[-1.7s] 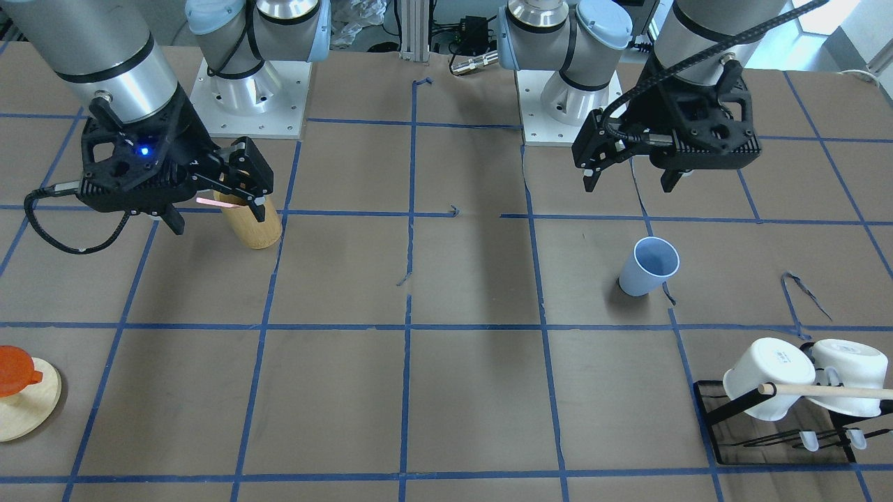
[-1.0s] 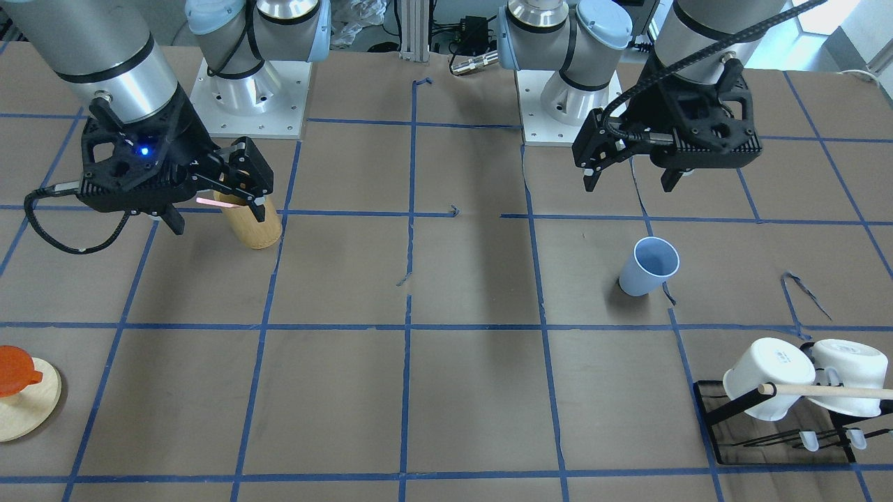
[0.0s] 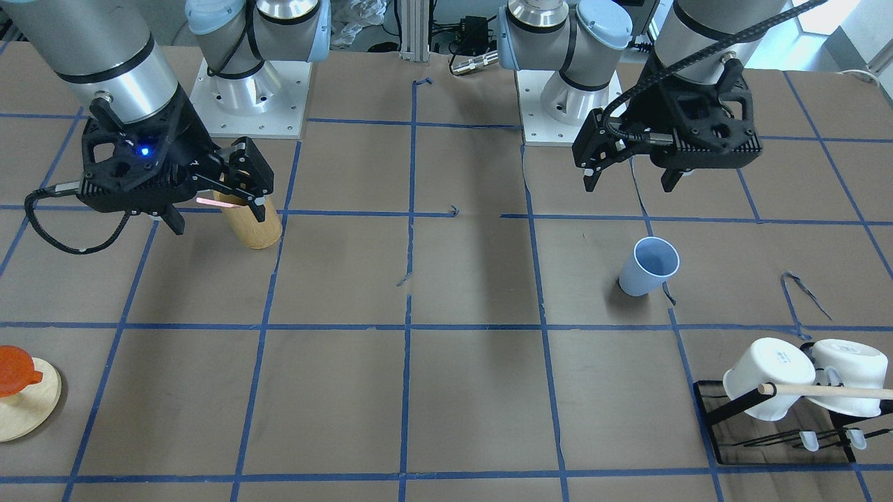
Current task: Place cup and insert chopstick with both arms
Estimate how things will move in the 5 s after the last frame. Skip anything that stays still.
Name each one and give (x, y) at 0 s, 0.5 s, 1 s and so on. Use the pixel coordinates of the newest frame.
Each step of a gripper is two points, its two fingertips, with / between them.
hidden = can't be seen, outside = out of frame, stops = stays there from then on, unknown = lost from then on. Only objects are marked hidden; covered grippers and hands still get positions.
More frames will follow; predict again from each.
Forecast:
light blue cup: (649, 266) (649, 266) (649, 266) (649, 266) (649, 266) (649, 266) (649, 266) (645, 274) (642, 282) (625, 292) (528, 319)
pink chopstick: (226, 206) (226, 206) (226, 206) (226, 206) (226, 206) (226, 206) (226, 206) (227, 206) (227, 206) (226, 203) (216, 176)
robot's left gripper: (661, 186)/(591, 187) (661, 186)/(591, 186) (662, 185)/(591, 186) (663, 184)/(592, 185) (658, 198)/(592, 199) (660, 243)/(605, 239) (660, 261)/(611, 255) (642, 264)/(610, 260) (633, 269)/(631, 269) (610, 287)/(607, 287) (517, 312)/(514, 312)
robot's right gripper: (259, 217)/(185, 228) (252, 213)/(177, 223) (240, 198)/(164, 204) (241, 191)/(167, 197) (233, 211)/(168, 212) (233, 207)/(174, 205) (230, 207)/(187, 205) (219, 208)/(203, 207) (216, 208)/(211, 208) (219, 205)/(213, 206) (203, 168)/(197, 168)

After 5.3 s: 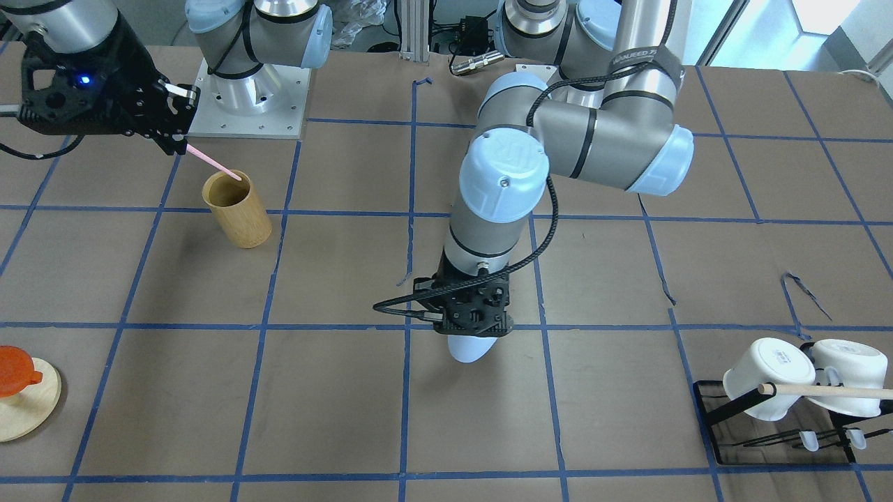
light blue cup: (473, 335) (430, 359) (419, 363) (412, 363) stops
pink chopstick: (211, 160) (205, 197) (236, 217) (273, 234) (310, 251) (343, 277) (377, 303) (388, 321) (391, 335) stops
robot's left gripper: (457, 322)/(454, 322) (404, 349)/(401, 348) (403, 355)/(388, 353) (437, 351)/(376, 344) (521, 287)/(453, 283) (614, 224)/(546, 217) (637, 206)/(569, 199) (630, 196)/(563, 190) stops
robot's right gripper: (184, 150)/(177, 150) (168, 172)/(161, 172) (182, 201)/(175, 201) (214, 211)/(207, 212) (284, 224)/(277, 224) (337, 256)/(330, 256) (372, 288)/(365, 288) (378, 310)/(372, 309) (381, 317)/(372, 317) (398, 319)/(356, 316) (375, 292)/(321, 289)

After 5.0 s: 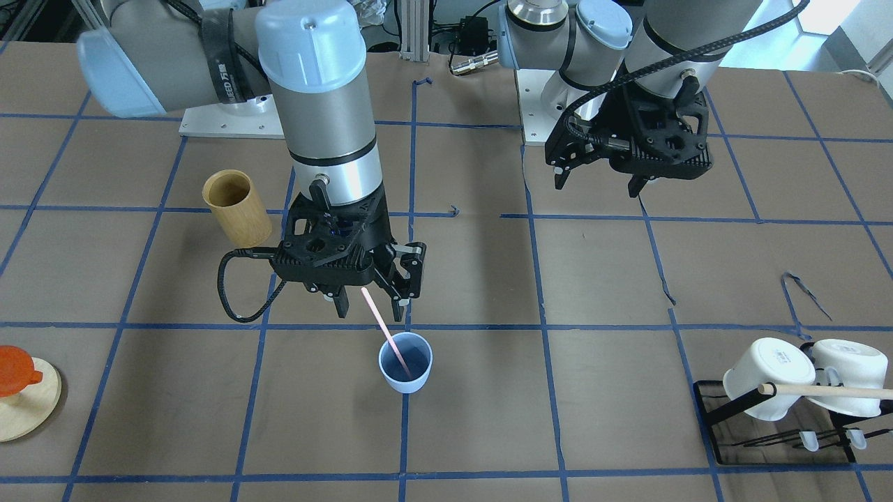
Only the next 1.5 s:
robot's right gripper: (375, 292)/(321, 289) (270, 217)/(202, 219) (234, 177)/(168, 179) (227, 175)/(151, 176)

